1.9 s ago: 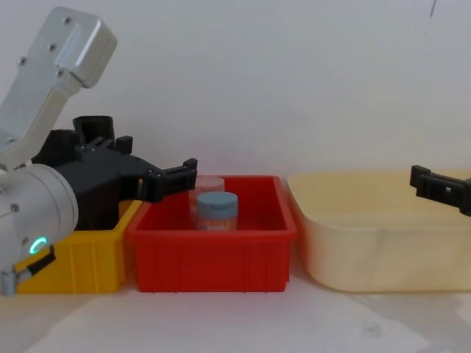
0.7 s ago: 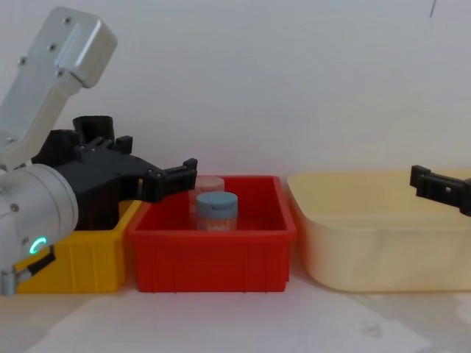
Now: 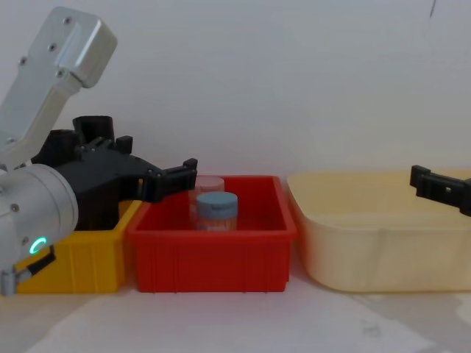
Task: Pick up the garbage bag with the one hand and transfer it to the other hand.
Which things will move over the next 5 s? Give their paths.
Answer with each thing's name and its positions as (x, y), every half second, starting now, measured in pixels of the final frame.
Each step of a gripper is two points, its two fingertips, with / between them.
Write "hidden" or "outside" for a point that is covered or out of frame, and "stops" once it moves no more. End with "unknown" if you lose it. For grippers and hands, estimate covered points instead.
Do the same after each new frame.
black garbage bag roll: (68, 201) (68, 201) (68, 201) (68, 201) (68, 201) (68, 201) (70, 201) (74, 201) (77, 201) stops
left gripper: (194, 174)/(127, 145) (141, 158)/(93, 138) (89, 142)/(58, 132) (37, 126)/(24, 125) (20, 132)/(29, 131) (10, 140)/(43, 140) (87, 143)/(85, 140) (121, 144)/(102, 141) (125, 143)/(107, 141) (122, 143)/(109, 141) (119, 142)/(110, 141)
right gripper: (414, 177)/(470, 151) (367, 153)/(421, 138) (321, 129)/(371, 125) (275, 105)/(321, 112) (261, 105)/(307, 112) (264, 107)/(310, 114) (286, 103)/(330, 112) (304, 100)/(347, 113) (308, 97)/(349, 113) (306, 97)/(346, 114) (304, 98)/(344, 115)

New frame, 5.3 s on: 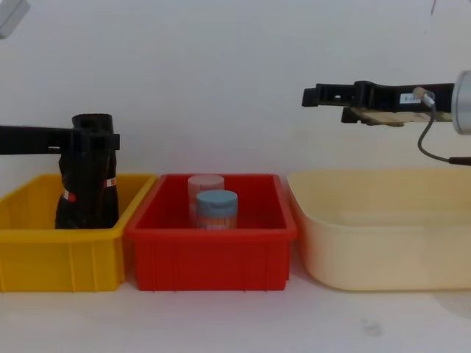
black garbage bag roll: (81, 201) (81, 201) (81, 201) (81, 201) (81, 201) (81, 201) (81, 201) (81, 201) (81, 201) (81, 201) (81, 188)
toothpick jar with blue lid: (217, 232) (217, 232) (217, 232) (217, 232) (217, 232) (217, 232) (217, 232) (217, 232) (216, 232) (215, 232) (210, 218)
left gripper: (117, 142)/(111, 141) (117, 142)/(111, 141) (116, 142)/(111, 141) (116, 142)/(111, 141) (116, 142)/(111, 141) (116, 142)/(111, 141) (116, 142)/(111, 141) (116, 142)/(111, 141) (116, 142)/(111, 141) (116, 142)/(111, 141) (115, 128)/(110, 128)
right gripper: (303, 98)/(342, 115) (273, 112)/(313, 122) (242, 126)/(285, 129) (217, 145)/(263, 144) (205, 164)/(251, 162) (201, 180)/(245, 176) (198, 190)/(240, 185) (194, 197)/(234, 191) (192, 201)/(224, 195) (195, 201)/(207, 197) (190, 186)/(198, 183)

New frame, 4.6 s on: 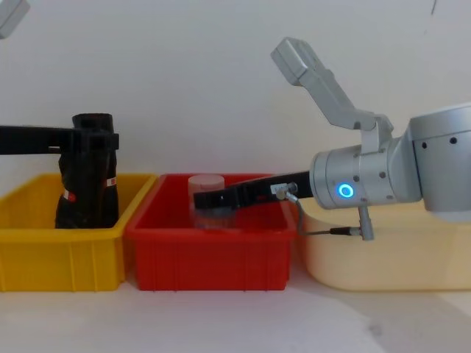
black garbage bag roll: (81, 201) (81, 185) (81, 169) (97, 97) (151, 50) (237, 39) (345, 52) (409, 76) (428, 86) (434, 91) (435, 91)
toothpick jar with blue lid: (214, 232) (208, 214) (203, 197) (216, 123) (286, 75) (396, 92) (452, 110) (461, 105) (467, 179) (470, 235) (470, 235)
left gripper: (116, 142)/(111, 141) (115, 125)/(110, 125) (114, 108)/(109, 108) (125, 30)/(118, 34) (167, 2)/(159, 3) (250, 0)/(241, 0) (360, 0)/(348, 0) (449, 5)/(435, 11) (469, 13)/(459, 20) (470, 18)/(466, 25) (470, 19)/(467, 26)
right gripper: (195, 201)/(203, 197) (189, 183)/(197, 180) (184, 165)/(190, 163) (200, 89)/(206, 91) (272, 37)/(278, 42) (385, 55)/(388, 59) (447, 72)/(447, 77) (446, 66)/(448, 71) (434, 62)/(448, 69) (425, 61)/(448, 69) (420, 61)/(444, 70)

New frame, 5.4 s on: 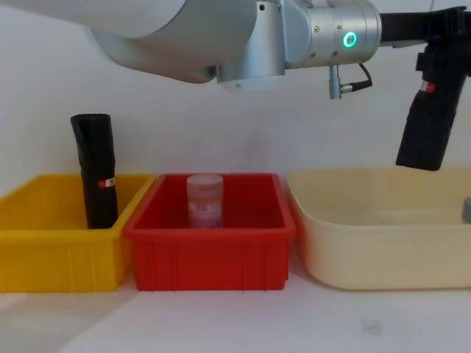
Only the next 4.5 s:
black garbage bag roll: (435, 92) (428, 90) (418, 89) (413, 87) (408, 85) (408, 85) (409, 86) (432, 116) (445, 155) (442, 188)
left gripper: (470, 20)/(467, 27) (470, 20)/(467, 27) (470, 19)/(467, 26) (470, 19)/(467, 26) (470, 18)/(467, 26) (470, 18)/(467, 26) (470, 19)/(467, 26) (470, 18)/(461, 28) (470, 17)/(457, 29) (470, 17)/(457, 29)
right gripper: (417, 62)/(442, 71) (402, 63)/(429, 71) (398, 64)/(422, 72) (398, 65)/(414, 72) (398, 65)/(408, 71) (398, 65)/(407, 71) (398, 64)/(411, 71) (408, 62)/(431, 71) (427, 63)/(450, 71) (446, 64)/(465, 73)

